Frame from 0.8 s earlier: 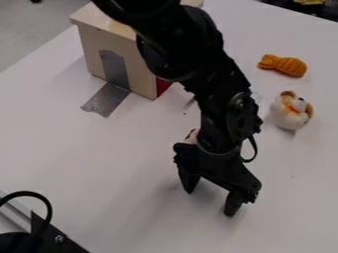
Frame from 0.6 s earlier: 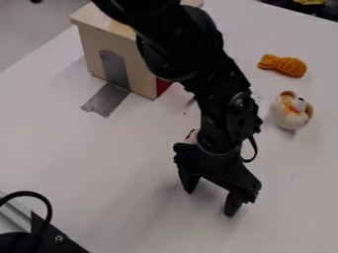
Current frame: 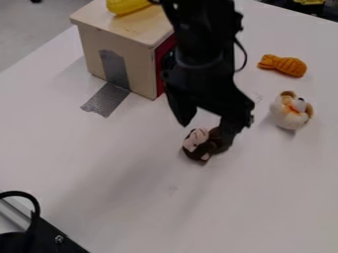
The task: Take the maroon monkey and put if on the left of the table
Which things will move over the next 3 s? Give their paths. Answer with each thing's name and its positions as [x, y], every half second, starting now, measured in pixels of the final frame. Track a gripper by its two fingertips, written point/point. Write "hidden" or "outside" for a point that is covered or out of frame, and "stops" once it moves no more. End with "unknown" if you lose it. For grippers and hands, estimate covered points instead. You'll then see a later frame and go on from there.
maroon plush monkey: [208, 144] [208, 144] [207, 143] [189, 147] [141, 143] [89, 135] [58, 131]
black robot gripper: [185, 126]/[226, 146] [194, 126]/[228, 143] [201, 134]/[226, 148] [191, 143]/[206, 151] [145, 139]/[156, 145] [92, 131]/[103, 137] [60, 127]/[71, 132]

